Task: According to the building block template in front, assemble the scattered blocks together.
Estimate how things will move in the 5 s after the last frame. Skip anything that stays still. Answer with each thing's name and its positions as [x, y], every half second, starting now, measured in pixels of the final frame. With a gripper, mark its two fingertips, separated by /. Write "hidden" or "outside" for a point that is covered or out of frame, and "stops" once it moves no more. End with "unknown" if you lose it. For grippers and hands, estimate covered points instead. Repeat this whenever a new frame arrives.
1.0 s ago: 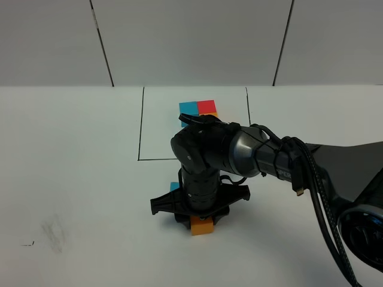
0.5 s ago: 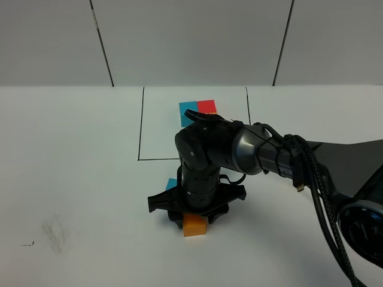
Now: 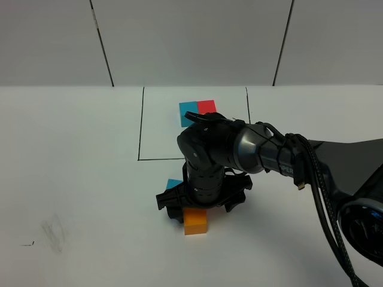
orange cube: [195, 220] [200, 216] [202, 213] stops
black robot gripper: [181, 222]/[229, 211] [185, 218]/[233, 206] [188, 210]/[236, 199] [196, 197]/[248, 184] [221, 174]/[274, 155] [256, 130]/[305, 112] outside outside outside outside outside

